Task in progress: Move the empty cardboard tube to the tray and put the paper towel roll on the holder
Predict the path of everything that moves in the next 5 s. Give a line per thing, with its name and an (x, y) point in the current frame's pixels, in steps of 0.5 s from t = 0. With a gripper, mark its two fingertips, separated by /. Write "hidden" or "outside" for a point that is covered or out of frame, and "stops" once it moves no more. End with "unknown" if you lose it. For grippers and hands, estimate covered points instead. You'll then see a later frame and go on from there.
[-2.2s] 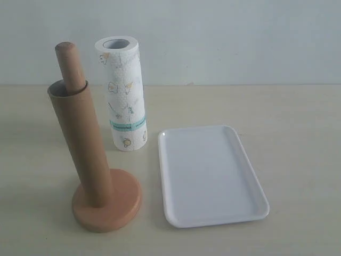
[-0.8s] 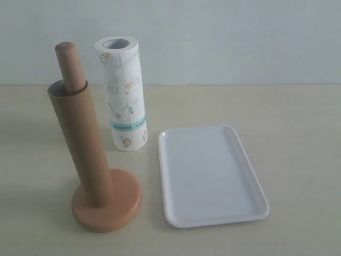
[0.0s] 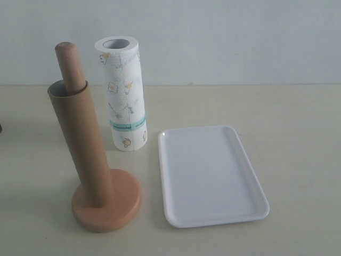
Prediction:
brown cardboard tube: (82, 143) (82, 143) (82, 143) (82, 143) (82, 143) (85, 127) (61, 76) (48, 24) hidden hidden hidden
robot's left gripper: outside (25, 148)/(56, 160) (67, 157)/(97, 185) (70, 135)/(101, 162) (81, 143)/(104, 166) (83, 140)/(101, 158) (56, 79)/(80, 98) outside/(50, 6) outside outside (122, 20)/(137, 4)

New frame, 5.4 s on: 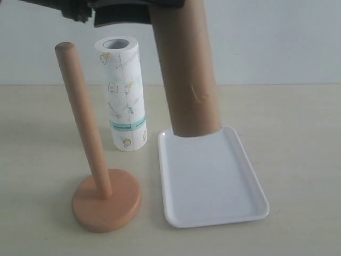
brown cardboard tube: (184, 37) (217, 67) (227, 86) (224, 101) (222, 98) (225, 69) (238, 92) (273, 97) (260, 118) (244, 126) (231, 133)
robot's left gripper: (176, 15)/outside (206, 67)/(228, 59) (219, 99)/(242, 94) (219, 94)/(242, 89) (213, 105)/(236, 102) (214, 61)/(240, 53) (230, 101)/(258, 96) (263, 96)/(294, 85) (250, 125)/(277, 116) (236, 131)/(260, 121) (224, 142)/(248, 133)

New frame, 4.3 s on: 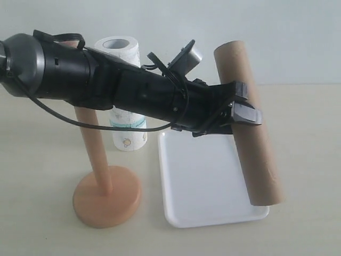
brown cardboard tube: (249, 124) (236, 131) (223, 137) (216, 147) (213, 150) (209, 154) (205, 159) (201, 163) (200, 162) (202, 165) (205, 169)
robot's left gripper: (239, 128)/(264, 118) (229, 139)/(253, 130) (212, 141)/(235, 134) (207, 147)/(230, 141) (202, 153)/(225, 148) (201, 152)/(224, 147) (198, 152)/(221, 147) (192, 160)/(215, 154) (191, 159)/(213, 153) (192, 160)/(215, 155) (191, 161)/(218, 154)

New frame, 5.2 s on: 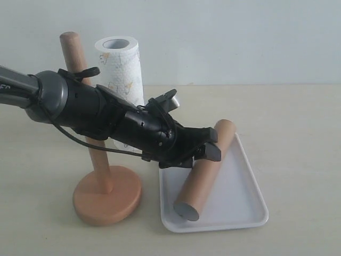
robot's left gripper: (195, 164)/(222, 157) (207, 140)/(236, 131) (226, 98)/(257, 82) (263, 27)/(267, 23) (114, 24)/(115, 23) outside outside outside outside outside outside

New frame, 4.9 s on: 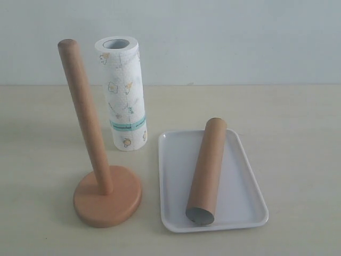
robot's right gripper: outside outside outside outside outside outside outside outside outside (257, 107)/(270, 105) (174, 106)/(206, 86)

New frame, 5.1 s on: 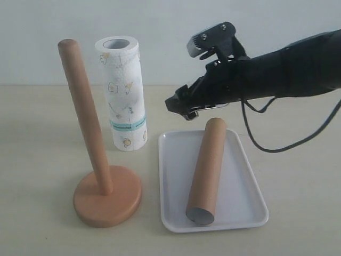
white patterned paper towel roll: (123, 93) (123, 93) (123, 93) (122, 93) (122, 92) (123, 92) (123, 91) (122, 74) (119, 22) (120, 4) hidden
robot's right gripper: (167, 105)/(199, 85) (130, 101)/(161, 81) (120, 95)/(147, 71) (116, 95)/(141, 71) (113, 95)/(137, 72) (111, 95)/(135, 74) (113, 98)/(133, 81) (111, 82)/(133, 67) (103, 10)/outside outside outside

